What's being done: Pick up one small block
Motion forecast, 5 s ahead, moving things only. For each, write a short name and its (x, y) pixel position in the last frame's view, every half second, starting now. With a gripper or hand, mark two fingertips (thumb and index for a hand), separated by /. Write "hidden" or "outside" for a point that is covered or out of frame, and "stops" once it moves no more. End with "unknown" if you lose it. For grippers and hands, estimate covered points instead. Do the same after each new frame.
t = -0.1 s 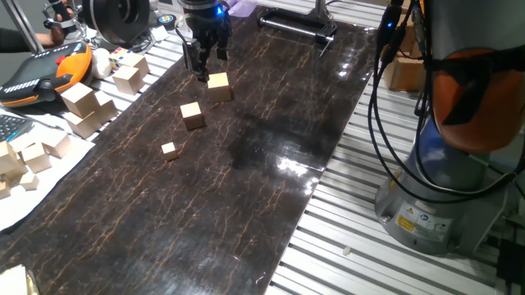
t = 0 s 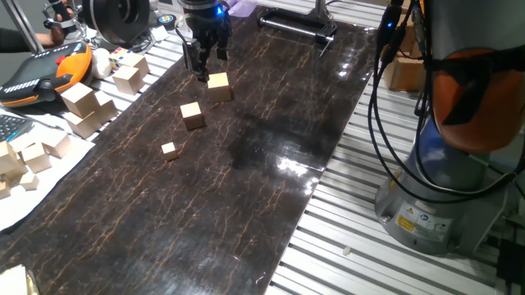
black two-finger gripper: (203, 80)/(223, 59) (203, 80)/(223, 59) (203, 80)/(223, 59) (203, 80)/(223, 59) (203, 80)/(223, 59) (203, 80)/(223, 59) (198, 78)/(213, 58) (198, 52)/(207, 44) (202, 63)/(209, 57) (204, 79)/(209, 73) (204, 79)/(209, 73)
human hand: (59, 19)/(68, 9) (59, 19)/(68, 9) (59, 18)/(68, 9) (60, 18)/(69, 9) (60, 18)/(69, 9) (58, 16)/(68, 8) (39, 10)/(42, 2) (41, 11)/(44, 2) (49, 11)/(59, 4) (52, 15)/(64, 7) (38, 11)/(42, 2)

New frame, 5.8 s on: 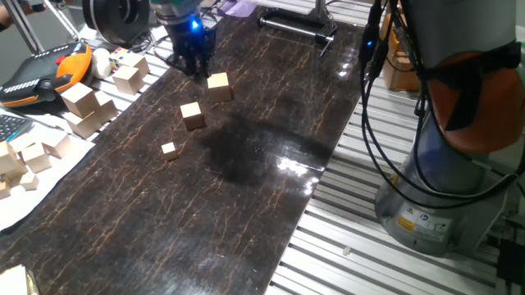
medium wooden cube: (192, 116) (192, 116) (192, 116) (192, 116) (192, 116) (193, 116) (193, 115) (191, 112) (188, 109) (193, 98) (198, 89)
black two-finger gripper: (199, 82)/(207, 76) (180, 89)/(199, 79) (173, 99)/(199, 88) (174, 109)/(201, 98) (176, 114)/(204, 103) (180, 116)/(204, 106) (183, 118)/(205, 109) (182, 114)/(202, 107) (179, 110)/(198, 102) (184, 101)/(203, 91) (188, 94)/(207, 81)
human hand: (23, 7)/(28, 2) (29, 9)/(39, 4) (30, 10)/(41, 4) (32, 15)/(46, 5) (34, 18)/(48, 7) (36, 19)/(49, 7) (37, 20)/(51, 7) (34, 17)/(46, 7) (30, 14)/(41, 7) (24, 9)/(33, 4) (21, 6)/(29, 2)

